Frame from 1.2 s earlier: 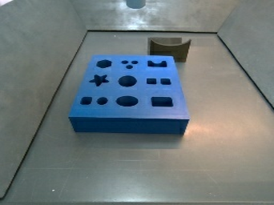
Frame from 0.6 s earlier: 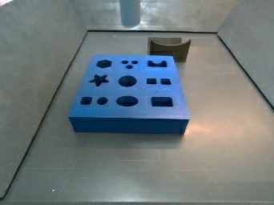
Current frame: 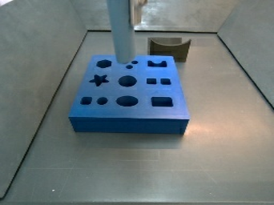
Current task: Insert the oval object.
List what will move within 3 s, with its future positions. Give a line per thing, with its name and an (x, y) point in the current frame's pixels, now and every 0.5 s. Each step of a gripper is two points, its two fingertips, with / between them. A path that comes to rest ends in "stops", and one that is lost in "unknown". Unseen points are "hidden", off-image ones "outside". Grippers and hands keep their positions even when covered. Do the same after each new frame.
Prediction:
gray-blue oval peg: (122, 30) (119, 55) (117, 73) (119, 79) (125, 81) (125, 81) (129, 91)
gripper: (136, 23)/(117, 19) (130, 55)/(120, 47) (124, 74)/(121, 64) (124, 82)/(127, 72) (130, 84)/(134, 74) (129, 85)/(134, 74) (134, 94)/(138, 83)

